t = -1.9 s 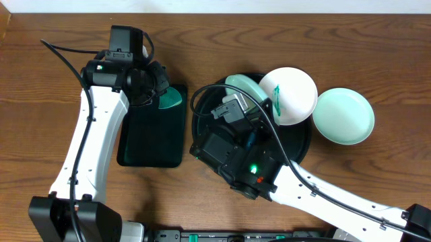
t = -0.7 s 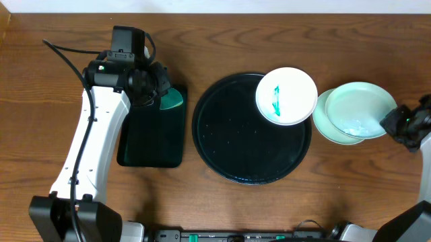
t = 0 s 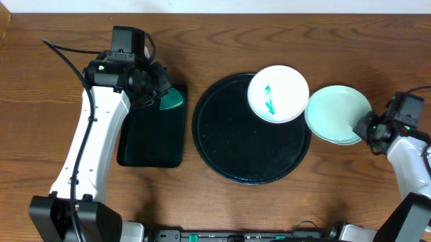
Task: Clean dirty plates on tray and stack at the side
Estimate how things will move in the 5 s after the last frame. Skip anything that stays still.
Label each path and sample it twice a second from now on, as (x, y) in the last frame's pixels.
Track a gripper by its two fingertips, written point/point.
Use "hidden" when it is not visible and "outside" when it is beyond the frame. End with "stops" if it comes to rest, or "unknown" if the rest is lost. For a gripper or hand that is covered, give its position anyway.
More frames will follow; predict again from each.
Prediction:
white plate: (278, 94) (275, 92) (275, 92) (275, 92) (275, 92) (275, 92) (275, 92) (273, 94) (267, 99) (265, 101) (263, 108)
robot's right gripper: (365, 129)/(365, 129) (370, 133)/(370, 133) (362, 122)/(371, 128) (309, 116)/(316, 118) (304, 121)/(311, 120) (309, 104)/(316, 104) (299, 78)/(309, 76) (298, 87)/(301, 87) (290, 102)/(290, 102) (285, 108)/(285, 108) (255, 130)/(255, 130)

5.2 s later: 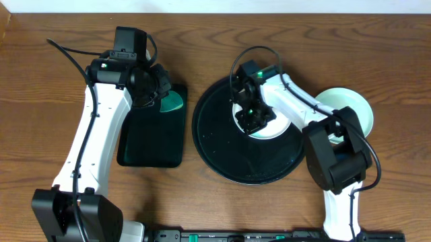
white plate: (262, 111) (262, 112) (262, 112) (262, 112) (256, 115) (249, 117) (247, 118) (246, 117) (239, 116) (237, 119) (236, 121)
green sponge: (171, 99) (171, 99) (178, 103) (187, 106) (189, 106) (201, 114) (221, 124) (238, 129) (233, 126) (235, 130) (229, 124)
robot's left gripper: (164, 86)/(165, 85) (164, 86)/(165, 85) (175, 89)/(177, 88) (185, 92)/(187, 91) (186, 92)/(187, 92) (196, 97)/(198, 97) (227, 112)/(229, 112) (253, 122)/(255, 122) (226, 117)/(228, 116) (250, 121)/(252, 121) (217, 115)/(218, 115)
robot's right gripper: (248, 132)/(248, 132) (236, 126)/(237, 126) (279, 103)/(288, 101) (292, 115)/(300, 114) (285, 110)/(285, 110) (274, 117)/(274, 117) (274, 118)/(274, 118) (274, 118)/(274, 118) (264, 123)/(264, 123) stops

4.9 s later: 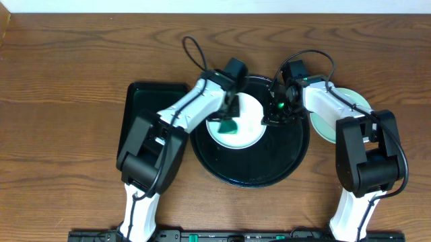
white plate: (236, 121) (235, 122) (235, 122) (234, 124) (234, 124) (237, 123) (253, 117) (263, 110) (263, 98) (265, 100) (284, 107)
green sponge: (228, 123) (236, 129) (220, 124) (225, 130) (241, 131) (223, 124) (191, 107) (178, 99) stops
robot's left gripper: (223, 114)/(225, 114) (242, 119)/(244, 119) (217, 116)/(219, 115) (226, 122)/(228, 122) (240, 119)/(241, 119) (215, 123)/(217, 123) (172, 89)/(174, 89) (176, 87)/(177, 87) stops
robot's right gripper: (263, 124)/(263, 124) (262, 125)/(262, 125) (262, 125)/(262, 125) (261, 126)/(261, 126) (261, 126)/(261, 126) (261, 126)/(261, 126) (278, 127)/(278, 127) (302, 104)/(302, 104) (287, 99)/(287, 99) (282, 103)/(282, 103) (317, 107)/(317, 107)

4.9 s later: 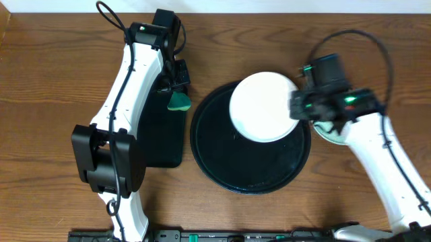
white plate: (265, 107) (362, 108) (351, 116) (337, 114) stops
green sponge: (178, 99) (178, 99) (178, 99) (177, 102) (168, 113) (154, 130) stops
robot's left gripper: (176, 87)/(178, 87) (176, 87)/(178, 87) (176, 87)/(178, 87) (176, 87)/(177, 87) (165, 99)/(167, 99) (148, 123)/(150, 123) (141, 123)/(160, 118) (121, 97)/(149, 91) stops
robot's right gripper: (298, 105)/(298, 105) (389, 127)/(389, 127) (373, 132)/(373, 132) (354, 131)/(362, 139) (324, 101)/(341, 106) (313, 102)/(331, 106) (309, 104)/(331, 108) (317, 96)/(342, 97) (327, 121)/(369, 121) (336, 118)/(382, 117) (311, 97)/(353, 86)

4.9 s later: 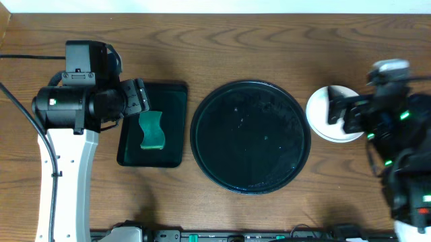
robot's left gripper: (119, 97)/(148, 90) (119, 97)/(148, 90) (119, 97)/(148, 90) (119, 97)/(148, 90) (118, 94)/(147, 87) (93, 116)/(125, 108) (90, 132)/(120, 123) (99, 141)/(127, 133) (103, 142)/(130, 135) stops
robot's right gripper: (321, 88)/(366, 81) (300, 137)/(337, 127) (303, 141)/(340, 134) stops

